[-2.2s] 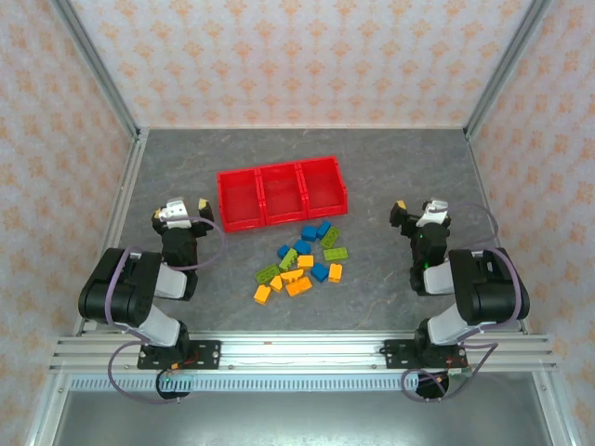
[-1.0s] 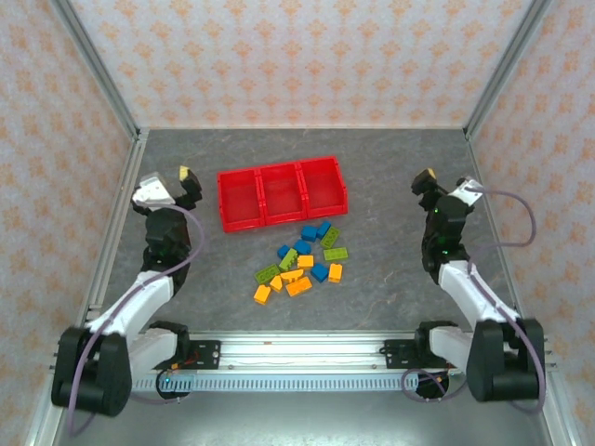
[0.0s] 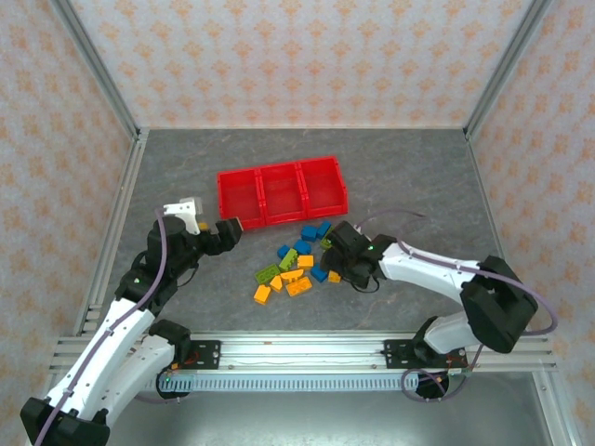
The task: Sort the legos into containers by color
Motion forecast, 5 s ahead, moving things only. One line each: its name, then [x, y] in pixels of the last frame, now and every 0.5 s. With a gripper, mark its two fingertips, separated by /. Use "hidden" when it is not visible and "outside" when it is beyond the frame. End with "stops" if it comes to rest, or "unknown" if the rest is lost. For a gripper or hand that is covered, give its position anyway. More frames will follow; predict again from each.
orange lego brick: [336, 272] [336, 272] [336, 274] [331, 260] [328, 227] [327, 190] [324, 186] [319, 191] stops
robot's left gripper: [206, 224]/[236, 220] [204, 224]/[233, 221] [204, 225]/[234, 221] [204, 227]/[233, 222] [206, 231]/[236, 225] [191, 230]/[221, 221] [190, 230]/[220, 221] stops
robot's right gripper: [327, 266]/[352, 276] [330, 261]/[348, 267] [333, 265]/[347, 270] [333, 259]/[341, 261] [326, 170]/[334, 172] [320, 173]/[327, 172] [315, 178]/[330, 177] [309, 175]/[337, 177] [305, 240]/[338, 238] [300, 254]/[329, 254] [294, 255]/[319, 254]

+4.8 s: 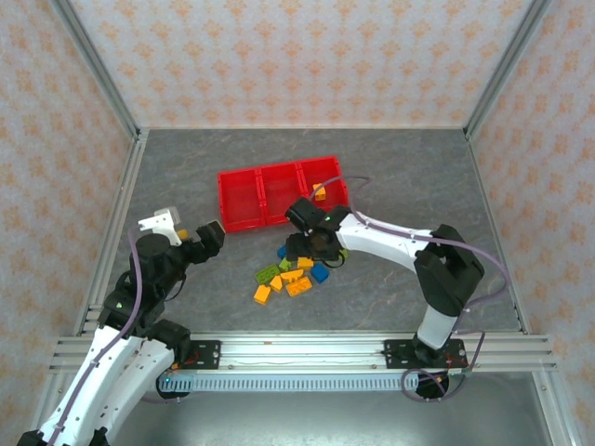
orange lego brick: [306, 262] [306, 262] [306, 262] [306, 262] [307, 263] hidden hidden hidden hidden [315, 177] [315, 177]
robot's left gripper: [186, 231]/[216, 223] [186, 232]/[216, 223] [185, 231]/[216, 223] [185, 231]/[216, 223] [186, 231]/[216, 222] [187, 230]/[218, 222] [190, 230]/[220, 223] [196, 231]/[226, 225] stops
robot's right gripper: [295, 255]/[321, 254] [296, 255]/[320, 254] [298, 256]/[319, 255] [302, 260]/[322, 259] [306, 260]/[320, 259] [302, 225]/[309, 224] [320, 162]/[327, 162] [318, 169]/[325, 169] [313, 171]/[325, 171] [305, 164]/[328, 165] [314, 185]/[347, 190]

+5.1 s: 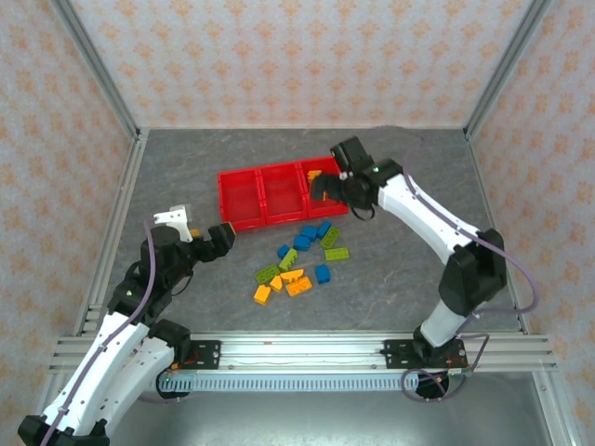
long green lego brick: [336, 254] [336, 254] [336, 254] [337, 255] [338, 256] hidden hidden [287, 195] [283, 202] stops
robot's right gripper: [318, 193]/[351, 199] [320, 250]/[353, 250] [321, 254]/[353, 251] [326, 255]/[351, 252] [329, 254]/[348, 252] [319, 206]/[339, 206] [288, 181]/[307, 181] [278, 194]/[296, 193] [273, 199]/[293, 198] [263, 185]/[292, 185] [286, 161]/[322, 165]

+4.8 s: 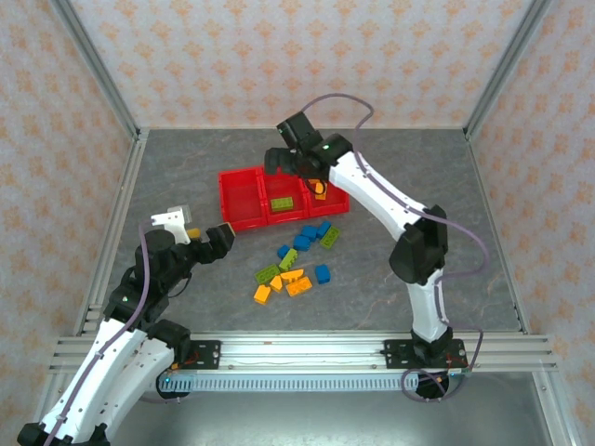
long green lego brick: [330, 237] [330, 237] [330, 237] [330, 237] [332, 238] hidden hidden hidden hidden [277, 188] [275, 188]
robot's left gripper: [199, 230]/[228, 225] [199, 230]/[228, 225] [201, 230]/[231, 226] [201, 230]/[231, 226] [208, 231]/[236, 229] [234, 244]/[261, 247] [239, 247]/[266, 253] [231, 243]/[260, 248] [225, 242]/[255, 245] stops
robot's right gripper: [273, 166]/[307, 168] [316, 214]/[348, 219] [316, 233]/[341, 238] [319, 237]/[338, 241] [321, 238]/[339, 241] [330, 240]/[344, 243] [334, 232]/[342, 233] [301, 164]/[310, 166] [279, 181]/[287, 182] [269, 188]/[284, 191] [261, 182]/[282, 185]

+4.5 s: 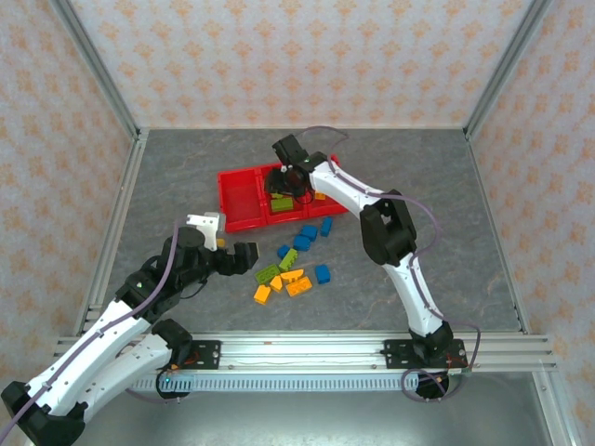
blue lego brick: [326, 227] [326, 227] [326, 227] [326, 227] [326, 227] [326, 227] [329, 226] [275, 147] [255, 178] [242, 200] [241, 205]
robot's left gripper: [224, 241]/[255, 245] [224, 241]/[255, 244] [226, 243]/[257, 246] [227, 244]/[257, 247] [226, 243]/[256, 246] [226, 243]/[256, 246] [225, 242]/[255, 246] [217, 238]/[247, 242] [204, 244]/[236, 246] stops
robot's right gripper: [269, 188]/[284, 191] [261, 182]/[282, 185] [289, 181]/[319, 187] [320, 212]/[345, 218] [321, 217]/[339, 221] [322, 222]/[334, 225] [326, 222]/[333, 224] [275, 144]/[281, 145] [244, 181]/[250, 181] [234, 196]/[248, 197] [234, 189]/[260, 191]

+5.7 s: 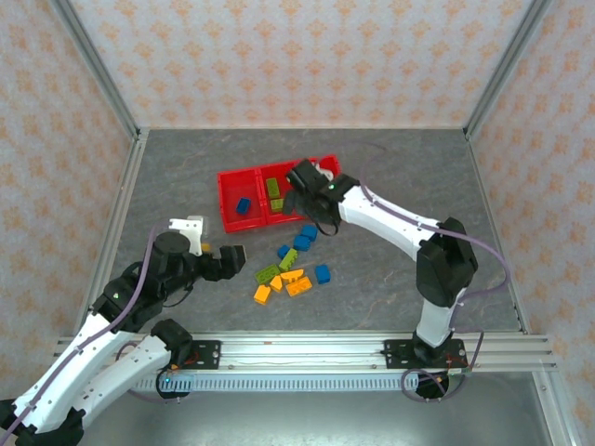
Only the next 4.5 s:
blue lego brick: [309, 233] [309, 233] [309, 233] hidden hidden hidden hidden hidden [238, 196] [238, 196]
robot's right gripper: [292, 207]/[325, 213] [299, 226]/[327, 233] [299, 231]/[322, 236] [303, 231]/[315, 233] [281, 197]/[292, 198] [244, 169]/[255, 171] [232, 186]/[243, 188] [222, 180]/[245, 185] [237, 159]/[269, 167] [292, 211]/[325, 219]

